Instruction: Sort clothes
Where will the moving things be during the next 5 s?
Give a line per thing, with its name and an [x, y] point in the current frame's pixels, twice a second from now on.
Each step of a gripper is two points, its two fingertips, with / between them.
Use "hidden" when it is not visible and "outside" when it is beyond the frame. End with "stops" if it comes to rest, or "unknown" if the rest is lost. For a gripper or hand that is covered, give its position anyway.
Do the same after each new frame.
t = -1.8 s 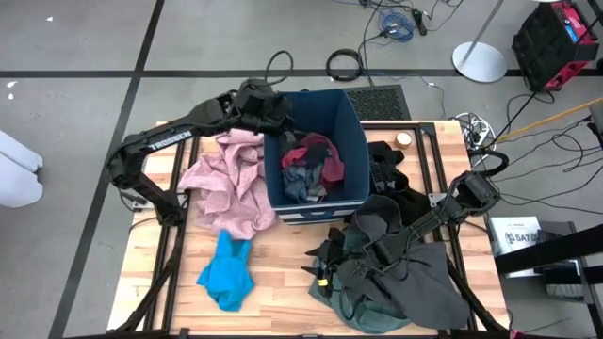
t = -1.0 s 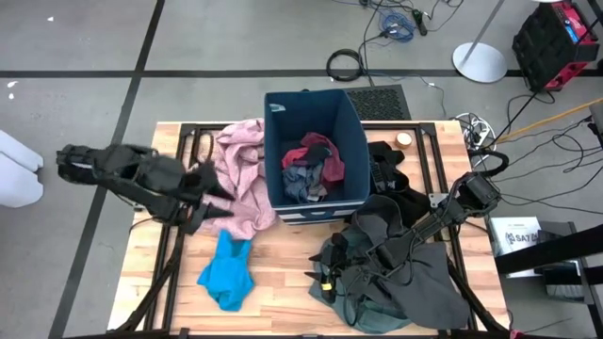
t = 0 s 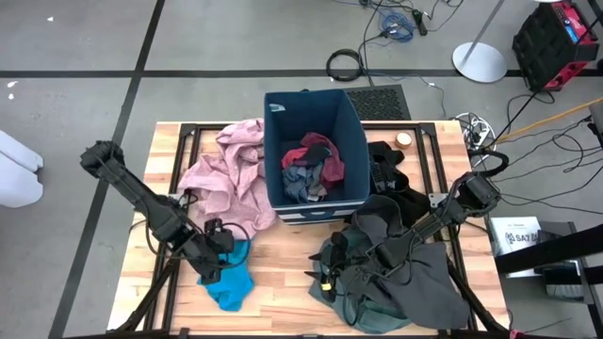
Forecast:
bright blue top: [227, 274] [227, 274] [229, 277] [236, 281] [259, 288] [279, 266] [281, 196] [291, 153] [298, 145] [299, 148] [294, 156]
robot's left gripper: [230, 250]/[230, 264] [232, 255]/[232, 269] [237, 266]/[238, 275] [247, 280]/[247, 281] [258, 285]/[258, 285] [262, 262]/[262, 262] [274, 154]/[274, 154] [307, 128]/[307, 128] [313, 114]/[313, 115] [305, 141]/[305, 141] [287, 144]/[287, 144]
robot's right gripper: [304, 270]/[308, 257] [303, 269]/[306, 256] [305, 278]/[307, 265] [306, 279]/[307, 265] [308, 283]/[309, 269] [308, 283]/[309, 270] [308, 283]/[309, 269] [308, 282]/[309, 269] [321, 274]/[321, 258] [355, 213]/[362, 198] [368, 183]/[376, 170]

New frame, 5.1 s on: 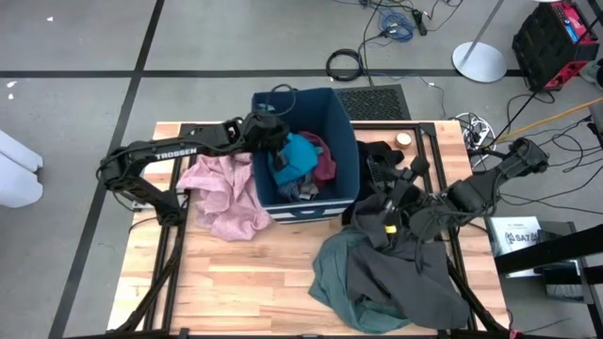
pink shirt: [230, 182] [230, 182] [230, 182] [230, 182] [230, 182] [230, 182] [232, 181] [234, 183] [236, 192] [234, 204] [236, 210]
robot's left gripper: [289, 139]/[289, 140] [296, 141]/[299, 152] [281, 113]/[288, 130] [232, 142]/[241, 157] [221, 163]/[230, 175] [234, 176]/[242, 188] [238, 179]/[246, 190] [239, 184]/[239, 184] [241, 207]/[241, 207] [227, 192]/[227, 192] [226, 169]/[226, 169]
robot's right gripper: [369, 180]/[377, 167] [368, 182]/[376, 169] [366, 182]/[374, 169] [359, 205]/[362, 191] [348, 220]/[351, 205] [344, 218]/[348, 203] [350, 217]/[353, 203] [350, 217]/[353, 203] [350, 217]/[353, 203] [347, 218]/[350, 204] [329, 215]/[333, 199]

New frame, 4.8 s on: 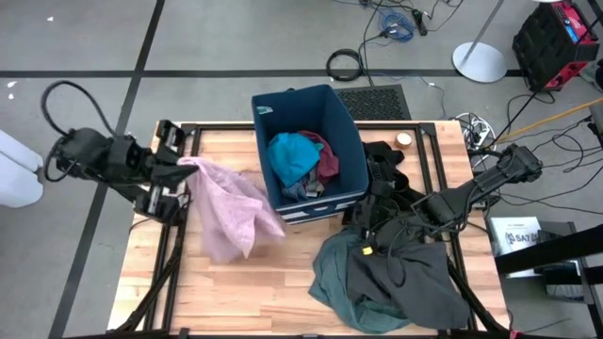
pink shirt: [231, 208] [244, 213] [248, 216] [253, 217] [262, 218] [274, 214] [341, 162] [391, 118] [390, 120] [392, 121] [382, 128]
robot's left gripper: [209, 169]/[209, 169] [231, 167]/[231, 167] [230, 158]/[230, 158] [233, 161]/[233, 161] [240, 172]/[240, 177] [240, 188]/[239, 200] [247, 188]/[245, 200] [302, 191]/[300, 203] [337, 196]/[334, 207] [365, 195]/[358, 218] [376, 210]/[375, 213]
robot's right gripper: [343, 220]/[346, 205] [316, 202]/[317, 184] [282, 208]/[281, 192] [266, 215]/[264, 202] [269, 205]/[269, 205] [301, 160]/[301, 160] [388, 37]/[388, 37] outside outside outside outside

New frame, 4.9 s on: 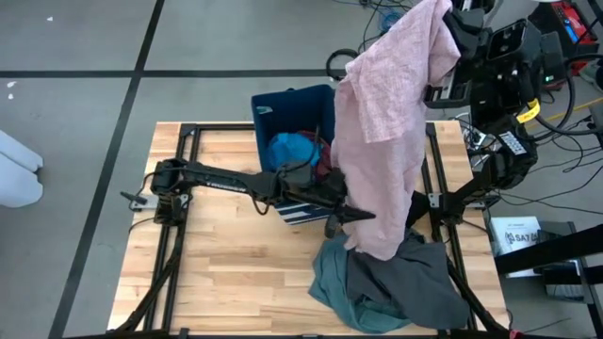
pink shirt: [386, 125] [367, 137] [318, 147] [294, 158] [298, 156] [299, 156] [300, 157] [301, 158] [302, 160] [303, 163] [304, 166]
robot's left gripper: [377, 204]/[374, 217] [354, 225]/[354, 225] [290, 129]/[290, 129] [288, 102]/[289, 103] [294, 90]/[295, 92] [296, 89]/[300, 96] [292, 77]/[303, 95] [304, 73]/[315, 92] [315, 89]/[323, 108] [314, 89]/[321, 108] [319, 94]/[321, 100]
robot's right gripper: outside [414, 4]/[414, 4] [336, 31]/[336, 31] [298, 59]/[298, 59] [297, 68]/[297, 68] [302, 69]/[302, 69] [305, 70]/[305, 70] [306, 86]/[306, 86] [310, 93]/[310, 93] [309, 104]/[309, 104] [309, 101]/[309, 101]

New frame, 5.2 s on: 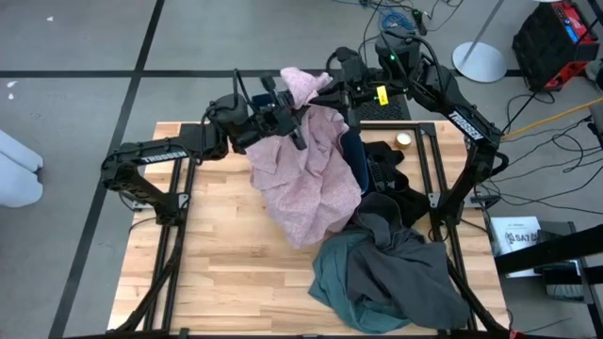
pink shirt: [304, 167] [304, 167] [301, 146] [241, 115] [248, 85] [286, 101] [295, 124] [290, 140] [287, 152] [288, 148] [292, 150]
robot's left gripper: [318, 93]/[319, 95] [312, 87]/[313, 89] [265, 56]/[268, 58] outside outside outside [324, 39]/[325, 40] [290, 98]/[291, 100] [300, 112]/[302, 120] [270, 112]/[273, 126] [256, 108]/[264, 119]
robot's right gripper: [309, 102]/[309, 100] [324, 97]/[325, 70] [355, 84]/[360, 59] [356, 88]/[361, 62] [358, 83]/[364, 58] [368, 91]/[373, 67] [400, 91]/[406, 66] [387, 95]/[392, 71] [382, 95]/[387, 72] [382, 95]/[387, 71] [383, 106]/[387, 83]

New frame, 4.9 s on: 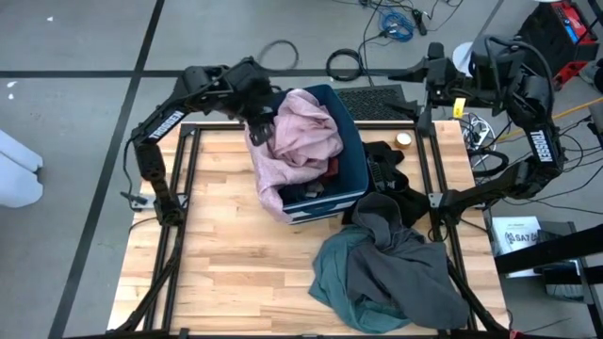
pink shirt: [292, 150] [292, 150] [292, 150] [292, 150] [292, 150] [290, 149] [294, 144] [299, 138] [303, 139] [303, 149] [302, 154]
robot's left gripper: [261, 112]/[268, 124] [244, 164]/[248, 175] [250, 193]/[250, 206] [257, 187]/[259, 201] [264, 178]/[269, 189] [262, 176]/[262, 177] [272, 138]/[272, 138] [315, 89]/[315, 89] [302, 100]/[302, 100] [301, 130]/[301, 130] [299, 134]/[299, 136]
robot's right gripper: [382, 103]/[387, 80] [383, 109]/[387, 86] [380, 108]/[383, 86] [371, 108]/[375, 87] stops

